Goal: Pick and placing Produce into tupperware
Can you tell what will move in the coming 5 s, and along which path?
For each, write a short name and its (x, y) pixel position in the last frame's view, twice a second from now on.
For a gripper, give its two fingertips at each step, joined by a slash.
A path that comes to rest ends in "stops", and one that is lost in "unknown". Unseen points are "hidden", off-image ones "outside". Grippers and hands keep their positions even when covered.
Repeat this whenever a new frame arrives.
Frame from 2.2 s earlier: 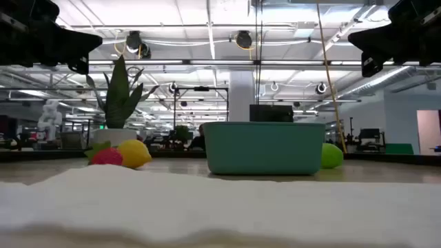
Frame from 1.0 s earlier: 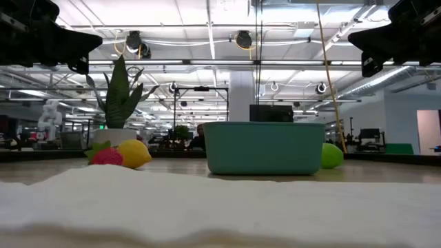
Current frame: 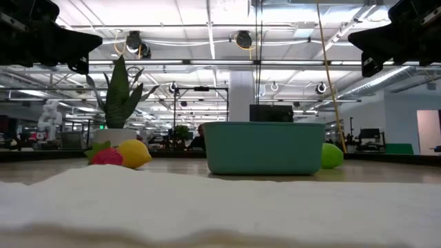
robot's left gripper: (100, 39)/(100, 39) (100, 39)/(100, 39) (100, 39)/(100, 39) (100, 39)/(100, 39) (100, 39)/(100, 39) (100, 38)/(100, 38) (99, 17)/(99, 17) (99, 3)/(99, 3) (123, 12)/(123, 12) (146, 17)/(146, 17) (164, 38)/(164, 38)
robot's right gripper: (348, 40)/(348, 40) (348, 40)/(348, 40) (348, 41)/(348, 41) (348, 40)/(348, 40) (348, 40)/(348, 40) (348, 40)/(348, 41) (348, 39)/(348, 39) (348, 34)/(348, 34) (339, 33)/(339, 33) (336, 39)/(336, 39) (335, 39)/(335, 39)

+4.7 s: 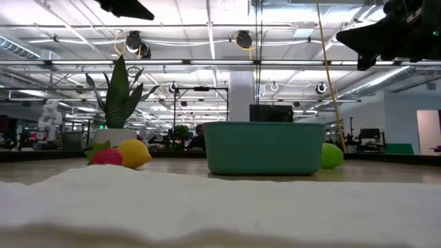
yellow lemon: (132, 154) (132, 154) (132, 154) (132, 154) (132, 154) (132, 154) (134, 154) (136, 154) (138, 154) (143, 142) (152, 123)
robot's left gripper: (155, 19)/(155, 19) (168, 58)/(167, 58) (173, 90)/(155, 88) (167, 110)/(145, 103) (158, 120)/(126, 111) (160, 123)/(128, 116) (154, 146)/(121, 140) (150, 167)/(115, 162) (152, 166)/(127, 165) (149, 164)/(124, 164) (162, 135)/(144, 135)
robot's right gripper: (335, 39)/(335, 39) (335, 39)/(335, 39) (335, 44)/(335, 44) (334, 49)/(334, 49) stops

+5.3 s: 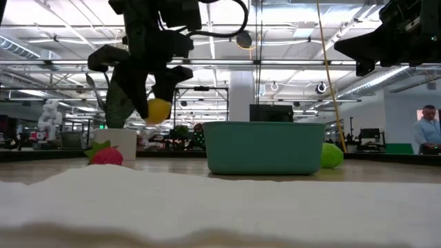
yellow lemon: (156, 112) (172, 120) (193, 136) (209, 152) hidden hidden hidden hidden hidden hidden hidden
robot's left gripper: (168, 118)/(149, 119) (172, 76)/(155, 74) (165, 55)/(157, 53) (170, 52)/(164, 50) (174, 55)/(170, 53) (177, 55)/(173, 53) (183, 51)/(180, 47) (155, 83)/(154, 81) (146, 96)/(144, 96) (140, 77)/(137, 76) (138, 81)/(135, 80)
robot's right gripper: (334, 49)/(334, 49) (334, 48)/(334, 48) (334, 46)/(334, 46) (334, 45)/(334, 45) (334, 45)/(334, 45) (334, 46)/(334, 46) (333, 51)/(333, 51) (330, 55)/(330, 55) (327, 58)/(327, 58) (331, 38)/(331, 38) (327, 47)/(327, 47)

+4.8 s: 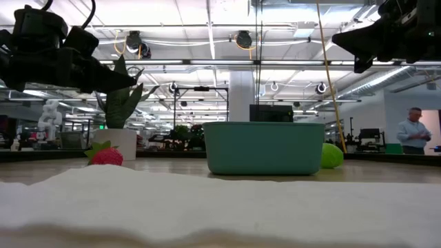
robot's right gripper: (331, 41)/(331, 41) (316, 57)/(316, 57) (287, 64)/(287, 64) (267, 86)/(267, 86) (255, 110)/(255, 110) (257, 121)/(266, 125) (257, 124)/(270, 128) (258, 138)/(271, 141) (259, 146)/(272, 149) (259, 157)/(272, 158) (260, 157)/(267, 157)

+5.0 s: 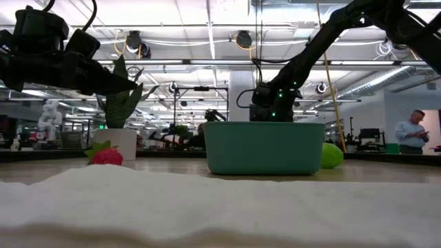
yellow lemon: hidden hidden (249, 88) (239, 48) (235, 39) (227, 22) (223, 8) (222, 21) (225, 57) (235, 87) (240, 109)
robot's right gripper: (260, 157)/(267, 157) (256, 144)/(263, 145) (240, 91)/(246, 96) (231, 46)/(234, 56) (228, 37)/(230, 49) (219, 18)/(219, 33) outside/(215, 19) (215, 9)/(214, 28) (217, 61)/(217, 75) (235, 95)/(235, 108) (238, 114)/(237, 127)

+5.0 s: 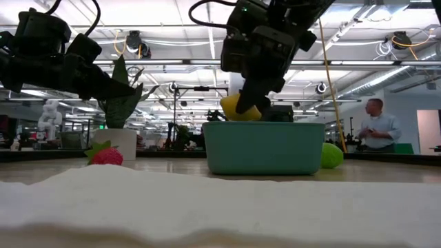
yellow lemon: (240, 109) (239, 117) (242, 116) (240, 120) (238, 124) (237, 125) hidden hidden hidden hidden hidden
teal plastic container: (264, 148) (264, 148) (264, 148) (262, 148) stops
robot's right gripper: (238, 114)/(237, 127) (237, 125)/(236, 137) (244, 125)/(240, 140) (240, 127)/(238, 141) (238, 133)/(236, 143) (238, 136)/(236, 144) (237, 154)/(234, 163) (239, 159)/(235, 168) (239, 159)/(235, 168) (241, 158)/(239, 167) (234, 133)/(232, 143)

